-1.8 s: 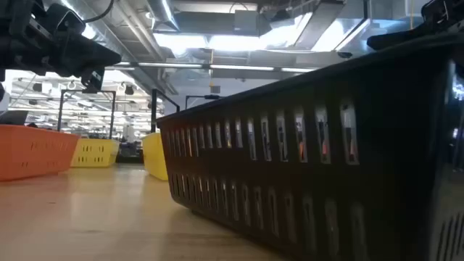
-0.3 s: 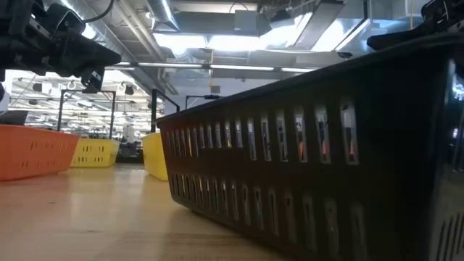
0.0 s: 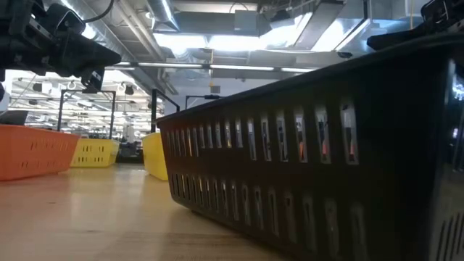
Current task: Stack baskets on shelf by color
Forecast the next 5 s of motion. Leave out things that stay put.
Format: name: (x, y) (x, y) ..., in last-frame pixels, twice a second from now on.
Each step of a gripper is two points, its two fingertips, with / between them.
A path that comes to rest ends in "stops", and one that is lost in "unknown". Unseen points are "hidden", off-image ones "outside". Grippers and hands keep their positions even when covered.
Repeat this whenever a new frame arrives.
robot's left gripper: (119, 56)/(119, 56) (119, 56)/(119, 56) (119, 56)/(119, 56) (120, 55)/(120, 55) (125, 40)/(125, 40) (135, 24)/(135, 24) (150, 12)/(150, 12) (143, 14)/(143, 14) stops
robot's right gripper: (367, 41)/(367, 41) (367, 41)/(367, 41) (362, 34)/(362, 34) (359, 28)/(359, 28) (352, 27)/(352, 27) (372, 41)/(372, 41) (388, 65)/(388, 65) (391, 70)/(387, 77) (414, 104)/(400, 109) (417, 138)/(403, 141) (417, 157)/(403, 159)

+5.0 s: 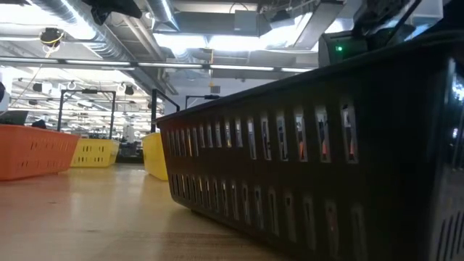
black slotted basket: hidden hidden (377, 55) (314, 76) hidden hidden hidden hidden hidden hidden hidden
robot's right gripper: (417, 157)/(403, 159) (390, 148)/(390, 148) (344, 69)/(344, 69) (285, 66)/(285, 66) (275, 113)/(275, 113) (280, 130)/(280, 130) (282, 131)/(281, 131) (279, 118)/(277, 117) (261, 67)/(259, 68) (264, 17)/(261, 21) (260, 7)/(257, 14)

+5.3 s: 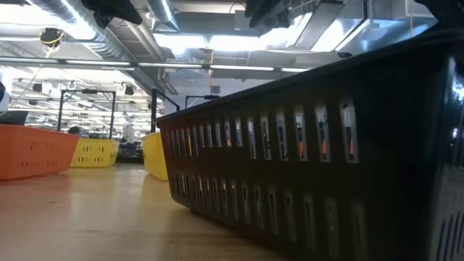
yellow slotted basket: (185, 154) (185, 154) (185, 154) (185, 154) (183, 154) (191, 140) (216, 104) hidden hidden (245, 130) (245, 133)
robot's left gripper: (143, 20)/(143, 20) (139, 10)/(139, 10) outside outside stops
robot's right gripper: (247, 19)/(250, 28) (230, 41)/(238, 48) (205, 101)/(215, 104) (207, 134)/(216, 136) (206, 150)/(213, 151) (216, 142)/(217, 142) (232, 92)/(232, 92) (249, 102)/(249, 102) (254, 108)/(255, 108) (258, 118)/(258, 118) (255, 121)/(256, 121)

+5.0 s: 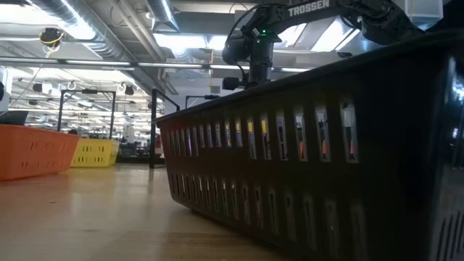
robot's left gripper: outside outside (111, 15)/(111, 15) (88, 42)/(89, 36) (58, 73)/(57, 68) (56, 104)/(53, 101) (75, 110)/(73, 108) (65, 131)/(65, 129) (70, 126)/(69, 124) (60, 133)/(58, 132) (60, 142)/(58, 142)
robot's right gripper: (255, 121)/(256, 121) (253, 120)/(259, 121) (249, 100)/(254, 100) (232, 52)/(236, 54) outside outside stops

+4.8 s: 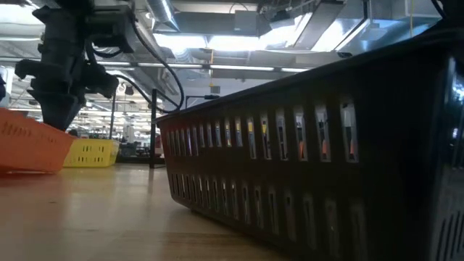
orange slotted basket: (26, 144) (29, 147) (31, 151) (54, 120) (91, 66) (131, 79) (171, 92) (184, 103) (188, 114) (188, 122) (190, 125)
robot's left gripper: (57, 141)/(55, 140) (62, 149)/(60, 148) (68, 153)/(67, 153) (87, 137)/(87, 137) (143, 67)/(143, 67) (192, 48)/(192, 48) (204, 78)/(204, 78) (206, 86)/(206, 86) (209, 108)/(209, 108) (206, 114)/(206, 114) (209, 114)/(209, 114)

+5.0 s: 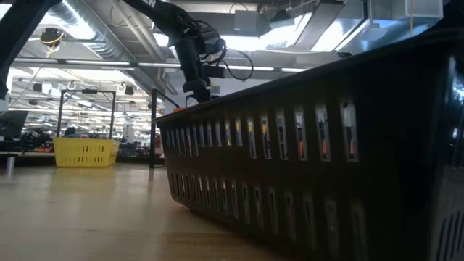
robot's left gripper: (209, 114)/(209, 114) (210, 113)/(210, 114) (208, 108)/(207, 108) (210, 50)/(210, 48) (192, 9)/(190, 5) (170, 6)/(168, 3) outside outside stops
robot's right gripper: outside outside outside outside outside outside (302, 13)/(311, 25) (297, 72)/(308, 83) (301, 111)/(313, 120) (305, 126)/(317, 134) (295, 163)/(303, 166)

